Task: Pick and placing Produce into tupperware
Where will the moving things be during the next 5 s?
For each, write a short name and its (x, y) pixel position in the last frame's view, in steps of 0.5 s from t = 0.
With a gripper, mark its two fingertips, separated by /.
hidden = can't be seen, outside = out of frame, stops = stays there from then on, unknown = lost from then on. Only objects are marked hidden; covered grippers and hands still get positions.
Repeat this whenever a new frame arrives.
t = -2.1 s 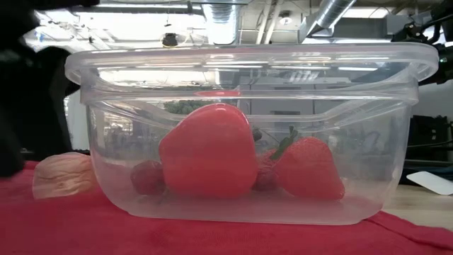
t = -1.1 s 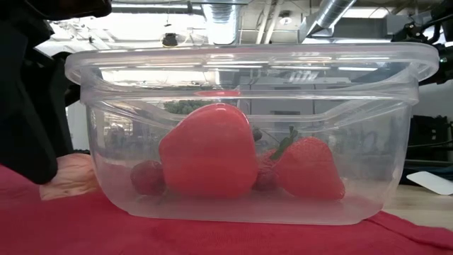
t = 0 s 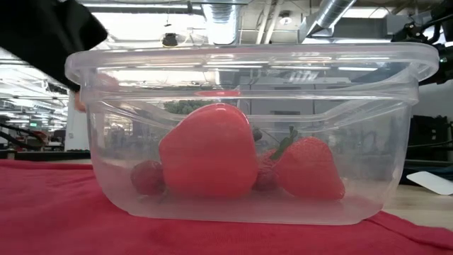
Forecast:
pale pink wrinkled toy produce: (96, 96) (151, 73) (187, 35) (202, 155) stops
clear plastic container: (251, 132) (300, 133) stops
red bell pepper: (210, 152) (251, 153) stops
red strawberry: (308, 169) (350, 170) stops
dark red cherry: (149, 178) (190, 178) stops
small dark red berry: (265, 173) (302, 174) stops
robot's left gripper: (89, 93)/(85, 92) (142, 77)/(140, 75) (179, 39)/(175, 35) (183, 67)/(174, 52) (78, 85)/(50, 73) outside outside outside outside outside outside

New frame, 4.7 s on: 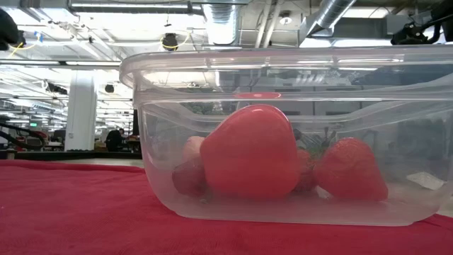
orange toy fruit piece: hidden hidden hidden hidden hidden hidden hidden hidden hidden (67, 52) (152, 34)
robot's left gripper: outside outside outside outside outside outside outside outside outside (16, 74)/(110, 62) (116, 70)/(201, 36)

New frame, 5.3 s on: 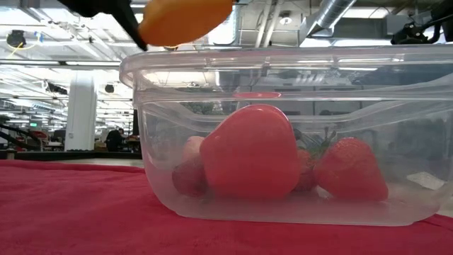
orange toy fruit piece: (185, 18) (216, 38) (247, 57) (271, 90) (286, 141) (294, 151) stops
red strawberry: (350, 170) (350, 170) (350, 170) (353, 170) (360, 169) (365, 169) stops
small dark red berry: (302, 174) (302, 174) (302, 174) (303, 175) (304, 179) (310, 182) stops
robot's left gripper: (149, 49)/(230, 5) (193, 57)/(288, 25) (208, 99)/(306, 76) (219, 104)/(311, 82) (221, 131)/(320, 114) (215, 97)/(302, 77) (205, 24)/outside outside outside outside outside

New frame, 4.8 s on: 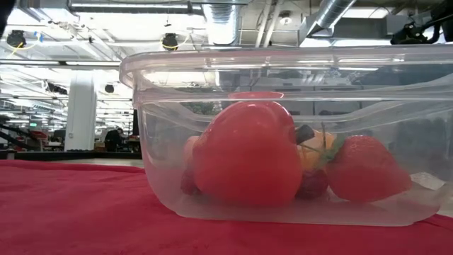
robot's left gripper: outside outside outside (235, 13)/(235, 13) (171, 40)/(171, 40) (148, 42)/(148, 42) (134, 40)/(134, 40) (117, 49)/(117, 49) (117, 53)/(117, 53) (117, 54)/(117, 54) (111, 79)/(111, 79)
robot's right gripper: (355, 87)/(355, 90) (355, 87)/(355, 90) (355, 87)/(355, 90) (355, 87)/(355, 90) (355, 87)/(355, 90) (355, 87)/(355, 90) (356, 75)/(355, 80) (392, 32)/(380, 39) (391, 27)/(380, 33) (371, 52)/(364, 56) (368, 55)/(362, 58)

